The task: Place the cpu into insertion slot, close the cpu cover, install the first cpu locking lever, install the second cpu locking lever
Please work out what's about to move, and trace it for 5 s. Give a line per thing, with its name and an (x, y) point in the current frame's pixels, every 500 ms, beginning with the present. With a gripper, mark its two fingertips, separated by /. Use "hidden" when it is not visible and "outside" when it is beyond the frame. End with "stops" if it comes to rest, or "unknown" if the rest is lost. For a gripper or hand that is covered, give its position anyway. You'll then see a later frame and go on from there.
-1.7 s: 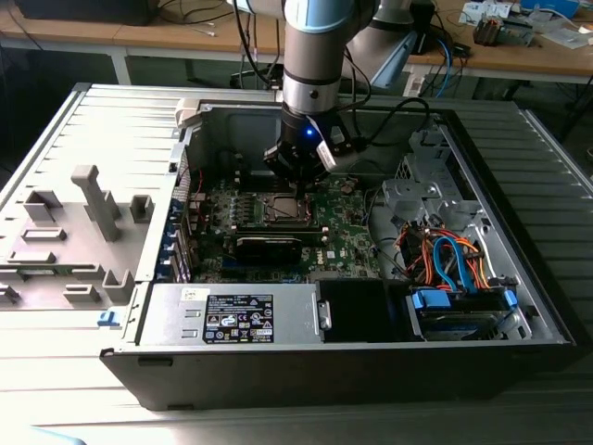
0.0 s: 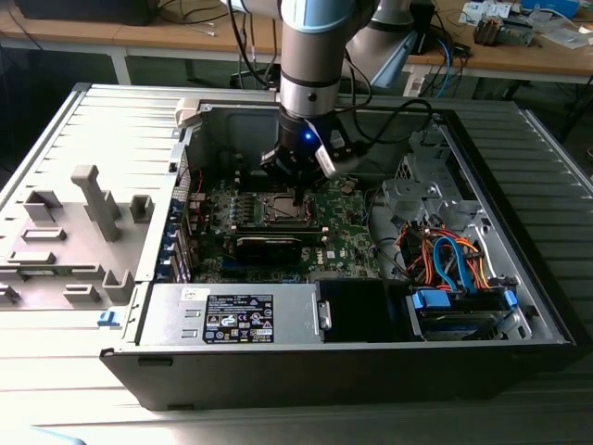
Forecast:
gripper: (299, 202)/(298, 202) (299, 203)/(299, 203) (299, 203)/(299, 203) (299, 203)/(299, 203) (299, 205)/(299, 205) (300, 212)/(299, 212) (300, 214)/(300, 214) (300, 218)/(299, 218) (287, 224)/(287, 224) (271, 227)/(271, 227) (267, 226)/(267, 226)

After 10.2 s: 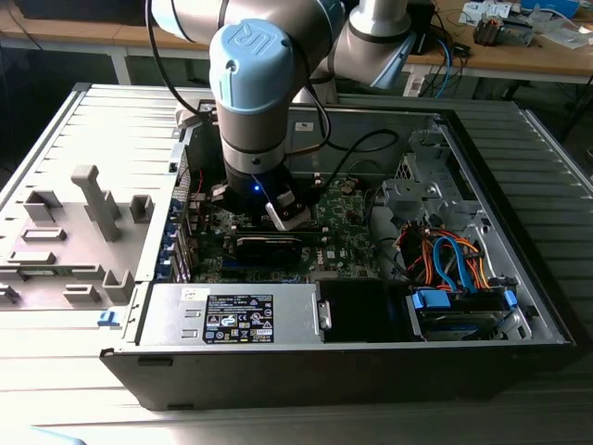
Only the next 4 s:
gripper: (258, 221)/(257, 221) (258, 222)/(257, 222) (258, 220)/(257, 220) (264, 221)/(264, 221) (276, 221)/(275, 221) (282, 217)/(281, 217) (283, 214)/(283, 215) stops

